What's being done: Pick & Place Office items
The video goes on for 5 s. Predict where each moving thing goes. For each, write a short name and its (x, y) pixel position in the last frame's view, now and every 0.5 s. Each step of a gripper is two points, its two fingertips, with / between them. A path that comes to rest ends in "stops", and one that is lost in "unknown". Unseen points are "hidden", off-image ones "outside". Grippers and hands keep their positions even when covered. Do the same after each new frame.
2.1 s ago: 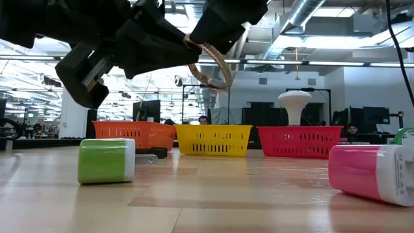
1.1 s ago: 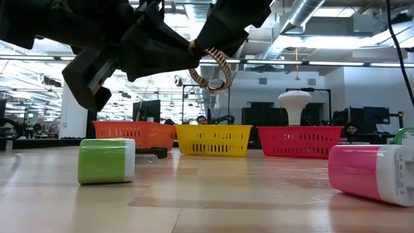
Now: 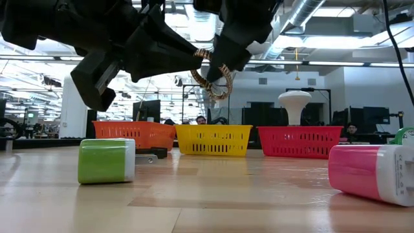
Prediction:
gold wristwatch: (212, 74) (210, 76) (198, 80) (174, 53) (154, 56) (141, 106) hidden hidden hidden hidden hidden
robot's left gripper: (203, 57)/(201, 62) (202, 60)/(201, 64) (193, 66)/(193, 70) (174, 45)/(175, 48) (158, 36)/(159, 36) (138, 89)/(139, 88) (129, 108)/(130, 108) (150, 86)/(151, 82) (155, 66)/(153, 55) (156, 77)/(152, 58) (117, 111)/(115, 90)
robot's right gripper: (211, 68)/(208, 81) (246, 29)/(236, 51) outside/(289, 24) (295, 19)/(281, 39) (287, 44)/(275, 61) (286, 41)/(274, 58) (286, 41)/(274, 58) (286, 41)/(274, 58) (286, 41)/(274, 58) (285, 39)/(273, 56) (284, 37)/(272, 55)

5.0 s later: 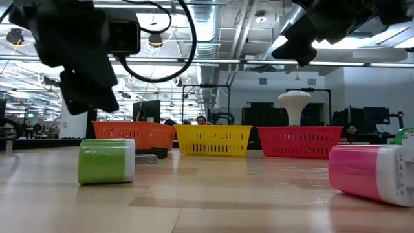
robot's left gripper: (117, 111)/(115, 90) (129, 103)/(87, 102) (144, 104)/(99, 125) (147, 108)/(93, 123) (146, 129)/(97, 140) (154, 140)/(121, 148) (160, 129)/(135, 139) (158, 133)/(136, 144) (157, 134)/(138, 148) (155, 152)/(138, 162) (157, 152)/(141, 161)

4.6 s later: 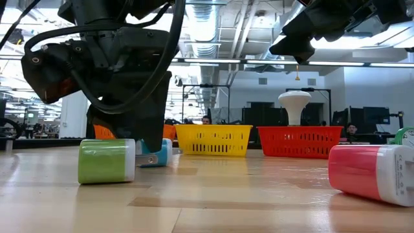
blue USB charger: (153, 153) (153, 153) (153, 153) (180, 126) (208, 99) (210, 118) hidden hidden hidden hidden hidden
robot's left gripper: (155, 152)/(138, 162) (157, 152)/(142, 161) (160, 152)/(142, 160) (211, 98)/(196, 110) (209, 98)/(209, 97) (208, 123)/(208, 123) (208, 124)/(208, 123) (197, 86)/(196, 75) (127, 123)/(126, 111) (124, 137)/(130, 130) (138, 150)/(148, 146)

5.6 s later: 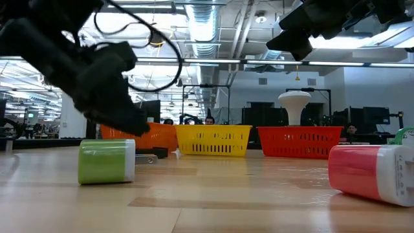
black rectangular box: (148, 153) (144, 146) (144, 148) (144, 148) (160, 112) (175, 76) (190, 41) (191, 45) (190, 47) (195, 47) (223, 58)
robot's left gripper: (142, 135)/(148, 132) (133, 154)/(137, 155) (137, 152)/(143, 153) (138, 154)/(141, 153) (149, 145)/(150, 143) (201, 89)/(201, 87) (192, 43)/(192, 40) (186, 49)/(185, 47) stops
robot's right gripper: (279, 27)/(267, 45) (279, 26)/(267, 45) (279, 26)/(267, 45) (279, 26)/(267, 45) (278, 25)/(267, 44) (236, 48)/(231, 63) (202, 57)/(202, 68) (189, 43)/(190, 56) (189, 50)/(189, 55) (188, 48)/(189, 52) (191, 56)/(192, 59)

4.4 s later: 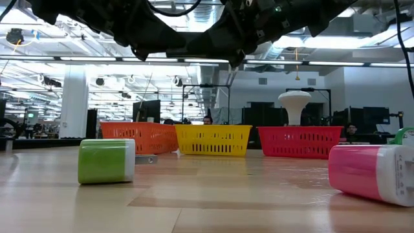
black rectangular box: (190, 45) (217, 56) (245, 67) hidden hidden hidden hidden hidden hidden hidden hidden
robot's left gripper: (186, 49)/(186, 45) (186, 51)/(186, 45) (186, 55)/(186, 46) (186, 55)/(186, 47) (186, 55)/(186, 46) (186, 54)/(187, 45) (186, 55)/(186, 46) (186, 54)/(186, 45) (185, 57)/(186, 47) stops
robot's right gripper: (188, 48)/(189, 52) (189, 50)/(189, 53) (215, 78)/(215, 81) (298, 90)/(298, 91) (296, 124)/(297, 123) (291, 126)/(292, 122) (301, 88)/(305, 94) (334, 75)/(346, 91) (351, 137)/(367, 146) (354, 161)/(369, 165) (360, 161)/(373, 165)

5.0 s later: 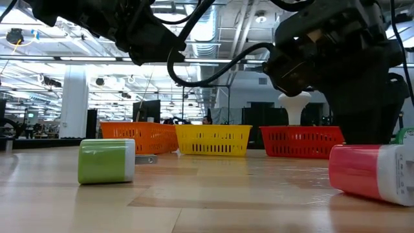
green wristwatch: (397, 148) (399, 148) (312, 94) (290, 24) (291, 1) (261, 8) (204, 21) (196, 17) (194, 23) (184, 47) (169, 85)
robot's left gripper: (184, 58)/(185, 48) (184, 58)/(185, 48) (184, 58)/(185, 48) (187, 50)/(184, 37) (188, 46)/(185, 34) (192, 37)/(191, 27) (195, 29)/(196, 21) (196, 30)/(197, 24) (196, 27)/(196, 27) (196, 30)/(196, 30) (176, 77)/(176, 77)
robot's right gripper: (360, 161)/(373, 165) (390, 201)/(394, 201) (300, 104)/(300, 105) (277, 22)/(277, 23) outside outside (187, 11)/(187, 12) outside (183, 2)/(182, 4) (188, 24)/(187, 36) (205, 62)/(206, 75)

